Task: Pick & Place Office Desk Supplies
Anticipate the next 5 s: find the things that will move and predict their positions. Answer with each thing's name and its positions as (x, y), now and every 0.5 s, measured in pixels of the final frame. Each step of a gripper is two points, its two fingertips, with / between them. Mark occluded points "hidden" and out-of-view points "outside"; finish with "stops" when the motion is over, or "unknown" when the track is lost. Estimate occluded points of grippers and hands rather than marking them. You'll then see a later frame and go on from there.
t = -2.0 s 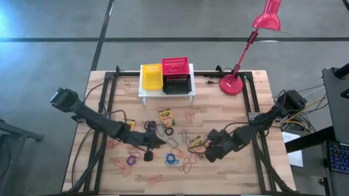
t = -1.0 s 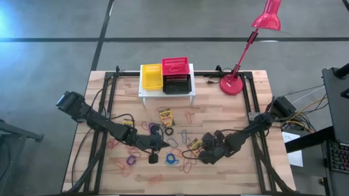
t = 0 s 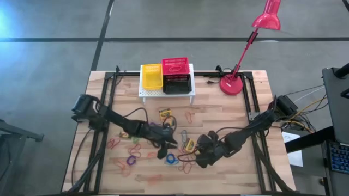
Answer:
yellow crayon box: (190, 145) (190, 145) (189, 145) (187, 144) (183, 140) (177, 139) (172, 139) (175, 137) (182, 134) stops
red rubber band: (189, 155) (188, 155) (188, 155) (187, 154) (184, 152) (181, 150) (180, 147) (181, 146) hidden hidden (185, 146)
robot's left gripper: (177, 144)/(177, 148) (181, 144)/(182, 147) (183, 141)/(183, 145) (184, 140)/(185, 144) (182, 140)/(182, 140) (173, 138)/(173, 138) (167, 140)/(167, 140) (167, 140)/(167, 140) (163, 135)/(162, 138) (166, 139)/(165, 142) (169, 138)/(169, 141)
robot's right gripper: (196, 148)/(197, 148) (204, 159)/(207, 153) (201, 157)/(203, 151) (199, 158)/(200, 153) (200, 160)/(201, 155) (188, 151)/(190, 143) (176, 144)/(176, 135) (174, 142)/(174, 138) (171, 141)/(171, 141) (181, 139)/(181, 139) (192, 142)/(194, 139)

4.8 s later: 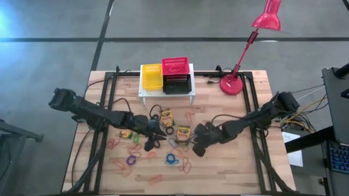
yellow crayon box: (183, 134) (183, 134) (183, 134) (183, 134) (182, 134) (183, 131) (177, 142) (177, 145) (177, 148) (178, 145) (177, 143)
robot's left gripper: (167, 136)/(166, 140) (174, 136)/(174, 137) (176, 135)/(176, 136) (176, 135)/(177, 136) (176, 135)/(176, 136) (173, 134)/(173, 135) (166, 141)/(166, 142) (170, 139)/(167, 147) (174, 142)/(171, 151) (175, 138)/(173, 148) (177, 140)/(175, 146)
robot's right gripper: (194, 140)/(194, 139) (189, 137)/(193, 134) (187, 134)/(191, 131) (185, 136)/(189, 134) (182, 137)/(184, 135) (184, 137)/(184, 137) (179, 144)/(179, 143) (176, 147)/(176, 146) (177, 148)/(177, 147) (180, 145)/(181, 144) (179, 145)/(180, 144)

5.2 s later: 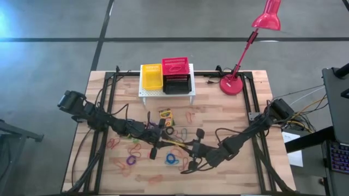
yellow crayon box: (176, 143) (169, 134) (154, 105) (148, 75) (152, 77) (154, 80) stops
robot's left gripper: (176, 142)/(175, 144) (170, 135)/(169, 137) (150, 101)/(151, 103) (147, 73)/(148, 74) (150, 76)/(151, 77) (153, 80)/(154, 81) (151, 79)/(153, 82) (148, 70)/(152, 75) (134, 81)/(136, 84) (140, 76)/(141, 77) (134, 73)/(135, 73)
robot's right gripper: (179, 145)/(180, 144) (190, 146)/(193, 139) (182, 149)/(185, 143) (181, 148)/(183, 142) stops

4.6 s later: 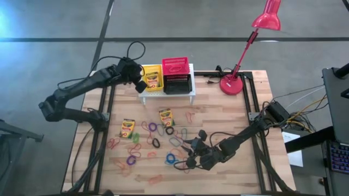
red rubber band: (185, 146) (185, 146) (185, 146) (185, 146) (185, 146) (185, 146) (184, 144) (184, 134) (182, 112) (181, 89) (178, 59)
robot's left gripper: (141, 76)/(141, 76) (132, 73)/(132, 74) (134, 94)/(134, 94) (148, 132)/(148, 133) (148, 135)/(148, 135) (149, 135)/(149, 135) (149, 135)/(149, 135) (149, 132)/(150, 136) (148, 123)/(149, 126) (147, 104)/(149, 107) (149, 96)/(151, 100)
robot's right gripper: (181, 145)/(183, 141) (181, 145)/(183, 141) (178, 148)/(180, 144) (178, 150)/(179, 145) (180, 150)/(183, 144) (183, 150)/(185, 145) (186, 149)/(187, 148) (189, 142)/(189, 142) (186, 124)/(186, 124) (180, 88)/(180, 88) (176, 53)/(176, 52)

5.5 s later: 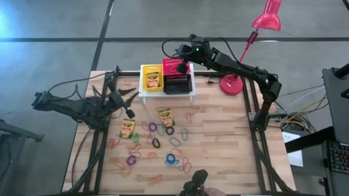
red rubber band: (176, 58) (176, 64) (177, 66) stops
orange rubber band: (189, 117) (189, 117) (189, 117) (189, 117) (189, 117) (189, 117) (189, 117) (189, 117) (187, 116) (173, 103) (172, 85)
robot's left gripper: (136, 88)/(139, 91) (134, 87)/(136, 91) (135, 90)/(137, 93) (134, 93)/(136, 96) (137, 99)/(139, 102) (139, 101)/(141, 104) stops
robot's right gripper: (177, 51)/(177, 51) (178, 53)/(178, 53) (179, 58)/(179, 58) (179, 67)/(180, 65) (178, 93)/(180, 87) (185, 129)/(185, 125) (189, 124)/(190, 120) (190, 124)/(190, 122) (188, 123)/(188, 123) (173, 108)/(173, 108) (172, 72)/(172, 72)

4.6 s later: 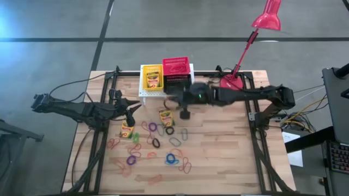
orange rubber band: (170, 100) (173, 81) (176, 67) stops
black hair tie: (170, 131) (170, 131) (170, 131) (170, 131) (170, 131) (170, 131) (170, 131) (171, 131) (173, 131) (175, 120) (175, 92)
robot's left gripper: (140, 101)/(141, 104) (140, 101)/(141, 104) (140, 101)/(141, 104) (141, 103)/(142, 106) (142, 107)/(143, 110) (147, 119)/(148, 123) (153, 126)/(153, 130) (153, 129)/(154, 132) stops
robot's right gripper: (170, 99)/(170, 99) (174, 69)/(174, 69) (178, 69)/(180, 65) (175, 105)/(175, 99) (185, 125)/(186, 121) (181, 131)/(181, 126) (172, 136)/(171, 130) (172, 137)/(171, 134) (173, 136)/(173, 135) (173, 128)/(173, 127) (173, 88)/(174, 88)

